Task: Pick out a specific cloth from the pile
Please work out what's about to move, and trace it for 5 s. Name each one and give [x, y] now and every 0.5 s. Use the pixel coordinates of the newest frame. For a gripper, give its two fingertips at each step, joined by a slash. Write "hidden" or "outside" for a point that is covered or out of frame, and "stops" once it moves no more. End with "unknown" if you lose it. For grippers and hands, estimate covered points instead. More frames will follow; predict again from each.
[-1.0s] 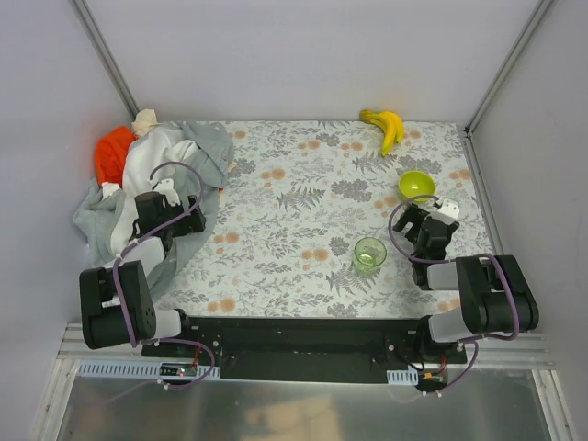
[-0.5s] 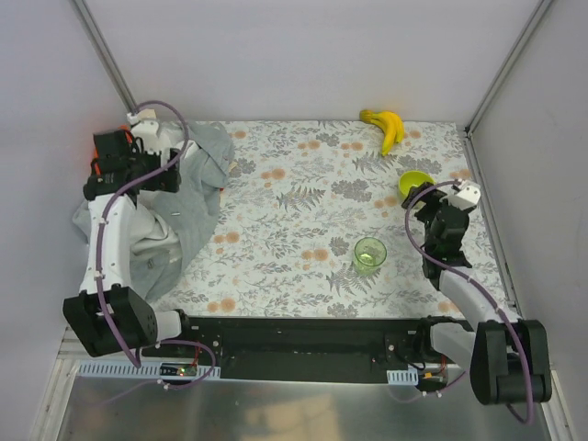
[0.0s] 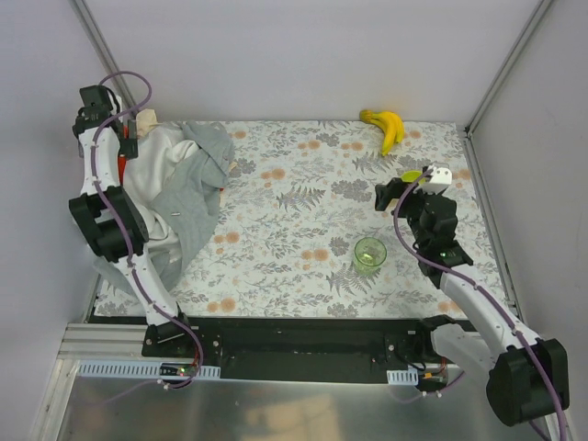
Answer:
orange cloth: [115, 158] [115, 158] [115, 158] [115, 158] [113, 151] [87, 133] [48, 171] [211, 154] [381, 177] [380, 229] [380, 228]
clear green cup: [369, 255] [369, 255] [369, 255] [369, 255] [369, 255] [369, 255] [369, 255] [369, 255] [371, 260] [375, 276] [375, 276]
robot's left gripper: [96, 158]/[129, 158] [106, 160]/[136, 158] [95, 143]/[125, 142] [111, 154]/[124, 154] [106, 139]/[106, 139] [53, 90]/[53, 90] outside [210, 54]/[210, 54] [353, 130]/[353, 130] [408, 218]/[408, 218] [403, 231]/[403, 231]
robot's right gripper: [381, 183]/[414, 179] [363, 189]/[396, 177] [352, 203]/[382, 186] [344, 211]/[372, 190] [343, 213]/[370, 191] [347, 209]/[376, 187] [359, 204]/[392, 186] [400, 186]/[439, 183] [448, 189]/[487, 201] [467, 197]/[506, 213] [488, 196]/[526, 216]

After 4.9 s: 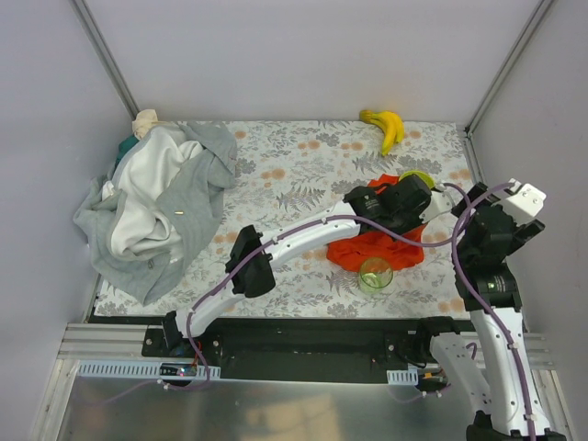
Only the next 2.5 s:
robot's left gripper: [404, 232]/[404, 233] [403, 243]/[405, 249] [388, 197]/[400, 232] [199, 147]/[234, 163] [167, 221]/[199, 218] [169, 213]/[201, 207]
robot's right gripper: [481, 198]/[520, 217] [511, 173]/[550, 197] [505, 167]/[547, 188] [466, 169]/[506, 181] [432, 186]/[467, 194] [429, 190]/[464, 198]

